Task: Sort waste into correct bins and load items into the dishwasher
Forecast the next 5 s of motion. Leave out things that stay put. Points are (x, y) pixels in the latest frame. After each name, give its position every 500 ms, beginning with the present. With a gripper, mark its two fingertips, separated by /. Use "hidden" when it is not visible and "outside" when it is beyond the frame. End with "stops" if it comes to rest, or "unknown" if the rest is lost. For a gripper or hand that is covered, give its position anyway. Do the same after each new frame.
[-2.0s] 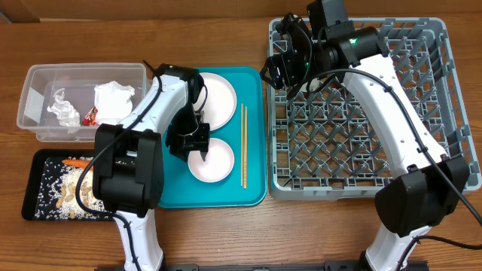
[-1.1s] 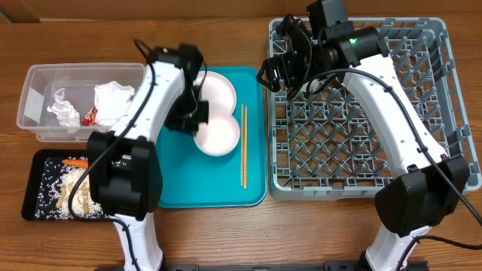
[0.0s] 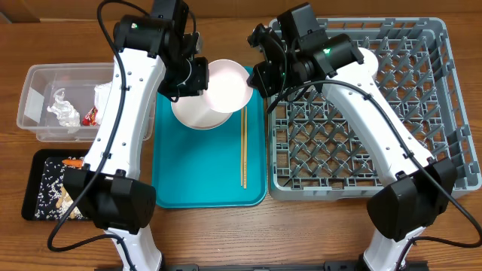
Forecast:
small pink bowl: (227, 86) (261, 73) hidden hidden (360, 97) (359, 100) (347, 119) (335, 137) (331, 143) stops
robot's left gripper: (202, 92)/(202, 92) (190, 81)/(222, 77) (173, 68)/(204, 62) (165, 59)/(195, 52) (165, 59)/(195, 52) (165, 59)/(195, 52) (165, 59)/(195, 52) (165, 59)/(195, 52) (164, 60)/(195, 53) (163, 63)/(194, 56) (159, 64)/(191, 56)
robot's right gripper: (250, 84)/(250, 84) (282, 71)/(282, 71) (363, 62)/(364, 62) (378, 86)/(378, 86) (368, 94)/(368, 94) (366, 95)/(366, 95) (341, 112)/(345, 108) (314, 137)/(325, 129) (297, 114)/(324, 104) (361, 117)/(362, 118) (341, 133)/(341, 133)

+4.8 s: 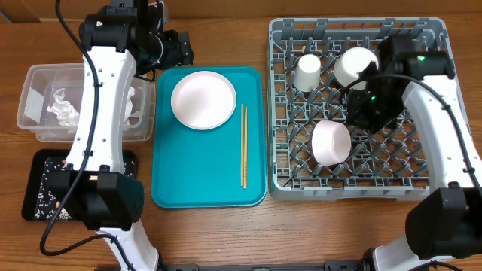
pink plate: (203, 100) (203, 100) (203, 100) (203, 100) (203, 100) (205, 100) (208, 100) (211, 70) (224, 55) (244, 55) (256, 56)
robot's left gripper: (160, 64)/(192, 56) (155, 64)/(188, 56) (156, 70)/(187, 63) (153, 70)/(184, 63) (162, 84)/(188, 81) (172, 102)/(189, 100) (179, 102)/(179, 102) (173, 74)/(173, 74) (193, 59)/(193, 59) (208, 57)/(208, 57) (221, 57)/(221, 57)
robot's right gripper: (348, 127)/(348, 127) (329, 129)/(331, 129) (319, 119)/(322, 120) (297, 93)/(304, 94) (270, 92)/(281, 91) (274, 91)/(285, 90) (275, 87)/(291, 86) (268, 82)/(295, 80) (274, 60)/(294, 60) (282, 58)/(290, 57) (278, 58)/(281, 57)

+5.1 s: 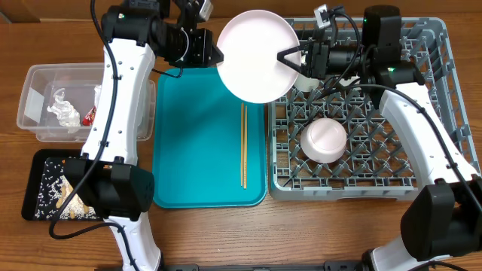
pink plate: (258, 56) (268, 62) (299, 53) (370, 62) (378, 112) (375, 127) (377, 124) (380, 122) stops
robot's left gripper: (219, 57)/(222, 57) (216, 57)/(228, 56) (198, 50)/(219, 47) (192, 43)/(214, 40) (191, 43)/(214, 39) (186, 47)/(211, 43) (174, 56)/(201, 51) (156, 46)/(194, 39) (154, 44)/(192, 38) (154, 48)/(192, 42) (154, 49)/(192, 42)
robot's right gripper: (278, 57)/(281, 56) (290, 50)/(292, 50) (319, 40)/(322, 40) (407, 64)/(412, 65) (379, 96)/(383, 94) (365, 99)/(397, 85) (325, 48)/(349, 47) (246, 81)/(267, 75) (240, 121)/(256, 114) (234, 136)/(249, 125) (237, 140)/(251, 129)

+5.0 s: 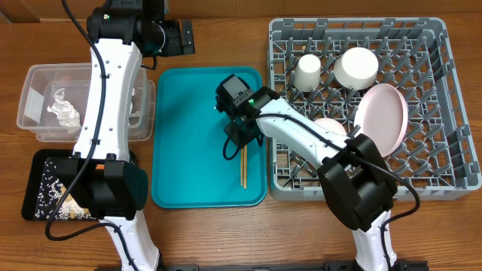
small pink bowl: (323, 141) (323, 141) (323, 141) (323, 141) (323, 141) (323, 141) (324, 141) (330, 144) (336, 147) stops
pink plate: (381, 120) (381, 120) (381, 120) (381, 120) (381, 120) (381, 120) (382, 120) (386, 120) (391, 120) stops
wooden chopstick: (242, 145) (242, 145) (242, 145) (242, 145) (245, 146) (250, 147) (255, 148) stops
wooden chopstick: (246, 148) (246, 148) (246, 148) (246, 148) (248, 148) (254, 149) (258, 150) stops
robot's right gripper: (237, 139)/(251, 129) (235, 143)/(249, 132) (224, 123)/(240, 118) (225, 111)/(242, 109) (233, 114)/(249, 112) (234, 110)/(253, 108) (235, 115)/(259, 112) (243, 138)/(267, 134) (245, 139)/(269, 134) (247, 126)/(271, 121) (238, 133)/(262, 127)

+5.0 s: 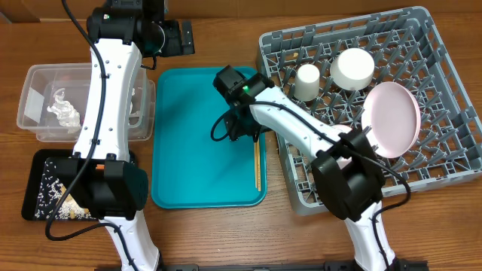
wooden chopstick: (255, 148) (254, 148) (252, 147) (250, 147) (250, 147) (251, 147) (252, 147) (252, 147) (249, 148) (243, 149) (245, 150)
robot's right gripper: (238, 134)/(262, 128) (239, 139)/(260, 133) (241, 137)/(256, 133) (235, 125)/(247, 122) (234, 126)/(248, 122) (234, 128)/(248, 124) (234, 124)/(251, 118) (239, 125)/(256, 121) (239, 131)/(255, 127) (240, 138)/(258, 134) (242, 140)/(250, 137)

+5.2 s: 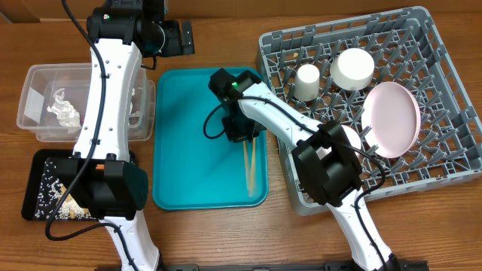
small pink bowl: (337, 147) (337, 147) (337, 147) (337, 147) (337, 147) (337, 147) (337, 147) (336, 147) (331, 143) stops
wooden chopstick: (246, 150) (238, 141) (221, 146) stops
wooden chopstick: (254, 156) (240, 141) (288, 112) (302, 102) (295, 107) (292, 116) (292, 117) (291, 115) (291, 109) (290, 105) (290, 105)
robot's right gripper: (245, 139)/(248, 138) (233, 127)/(234, 126) (279, 86)/(280, 86) (304, 81)/(304, 81) (288, 88)/(295, 87) (275, 86)/(292, 84) (261, 97)/(277, 92) (269, 87)/(273, 85) (270, 75)/(273, 74) (263, 72)/(279, 68) (246, 73)/(279, 65)

